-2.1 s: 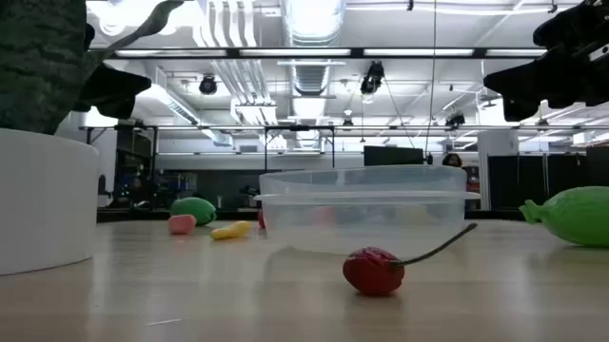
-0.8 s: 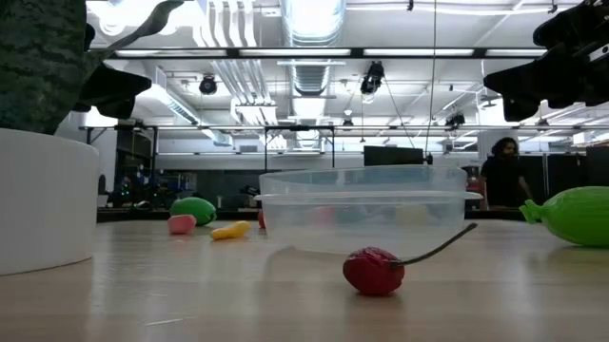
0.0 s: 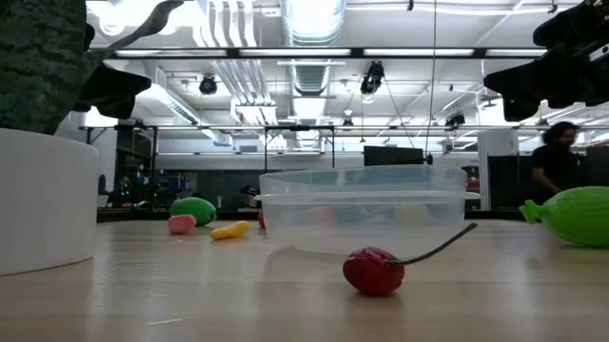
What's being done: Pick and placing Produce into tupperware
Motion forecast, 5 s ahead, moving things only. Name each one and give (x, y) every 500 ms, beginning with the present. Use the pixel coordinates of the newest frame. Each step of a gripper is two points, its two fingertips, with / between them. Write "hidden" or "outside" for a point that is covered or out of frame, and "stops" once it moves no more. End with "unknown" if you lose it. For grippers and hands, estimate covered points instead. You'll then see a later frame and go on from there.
robot's left gripper: (145, 88)/(145, 88) (145, 88)/(145, 88) (145, 88)/(145, 88) (147, 85)/(147, 85) (146, 82)/(146, 82) (150, 89)/(150, 89) (157, 94)/(157, 94) (156, 86)/(156, 86) (155, 85)/(155, 85) (154, 78)/(154, 78) (154, 74)/(154, 74)
robot's right gripper: (483, 84)/(483, 84) (483, 84)/(483, 84) (483, 84)/(483, 84) (483, 82)/(483, 82) (483, 56)/(483, 56) outside outside outside/(525, 5) outside outside outside/(574, 63)

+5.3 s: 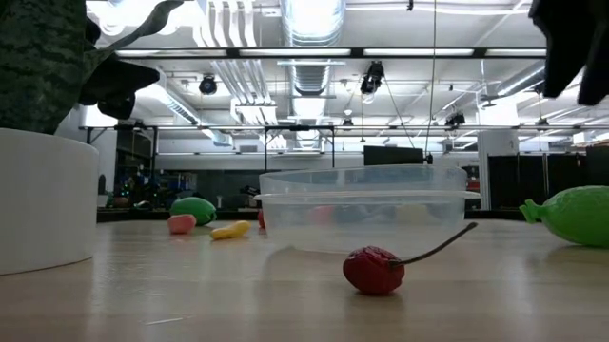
light green toy gourd: (584, 216) (584, 216) (584, 216) (584, 216) (582, 216) (577, 214) (580, 213) (541, 149) (438, 117) (398, 159) (403, 193)
robot's left gripper: (155, 81)/(155, 81) (156, 84)/(156, 84) (157, 91)/(157, 91) (158, 96)/(158, 96) stops
robot's right gripper: (591, 106)/(553, 99) (601, 144)/(553, 151) (590, 198)/(549, 198) (603, 236)/(555, 232) (604, 250)/(563, 243) (594, 248)/(567, 244) (599, 247)/(569, 243) (550, 177)/(523, 188) (427, 137)/(414, 147) (393, 184)/(385, 183) (401, 182)/(388, 183)

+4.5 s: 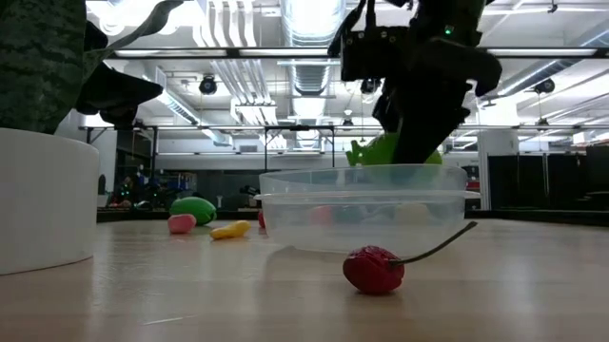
light green toy gourd: (398, 159) (403, 193) (405, 207) stops
robot's right gripper: (393, 184)/(385, 183) (401, 182)/(388, 183) (403, 85)/(390, 105) outside outside outside outside outside outside outside outside

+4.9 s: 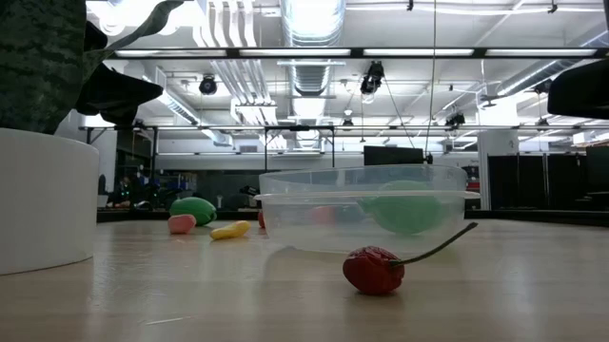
dark toy cherry: hidden hidden hidden (511, 130) (425, 139) (433, 147) (429, 197) (422, 224) stops
robot's left gripper: (158, 97)/(158, 97) (158, 97)/(158, 97) (158, 97)/(158, 97) (158, 97)/(158, 97) (158, 97)/(158, 97) (158, 97)/(158, 97) (158, 98)/(158, 98) (157, 95)/(157, 95) (157, 85)/(157, 85) (158, 78)/(158, 78) (160, 81)/(160, 81)
robot's right gripper: outside outside (587, 197)/(587, 197) (439, 113)/(439, 113) (385, 136)/(385, 136) (398, 148)/(397, 148) (401, 149)/(400, 149) (377, 126)/(368, 120) (392, 97)/(382, 100) (417, 151)/(400, 148) (419, 175)/(395, 170)

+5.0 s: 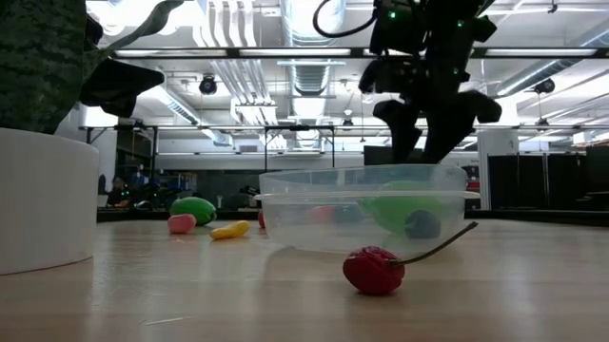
chunky yellow toy produce: hidden hidden hidden hidden (404, 183) (368, 134) (344, 145) (338, 171) (319, 190) (293, 211) (293, 211)
robot's right gripper: (419, 175)/(395, 170) (424, 211)/(396, 204) (421, 222)/(397, 215) (421, 223)/(403, 218) (412, 194)/(395, 192) (371, 128)/(351, 133) (345, 148)/(326, 151) (346, 181)/(325, 182) (351, 181)/(323, 182) (292, 138)/(287, 138) (302, 145)/(310, 149)

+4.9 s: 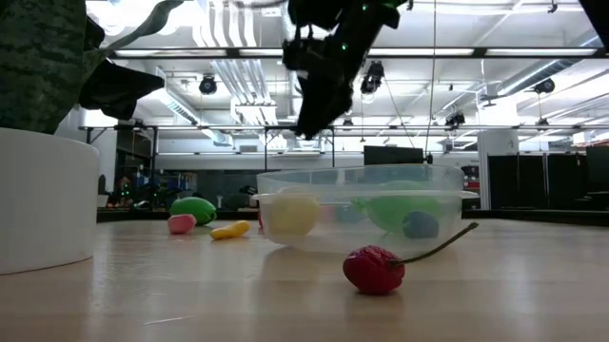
orange toy carrot: (333, 215) (333, 215) (333, 215) (333, 215) (333, 215) (333, 208) (330, 177) (327, 146) (328, 96) (333, 32) (338, 23)
robot's right gripper: (297, 134)/(305, 139) (306, 178)/(314, 179) (314, 200)/(324, 200) (320, 228)/(329, 225) (322, 228)/(329, 225) (325, 227)/(329, 226) (329, 220)/(332, 219) (319, 176)/(322, 178) (310, 97)/(312, 103) (316, 28)/(317, 38) (319, 23)/(321, 31)

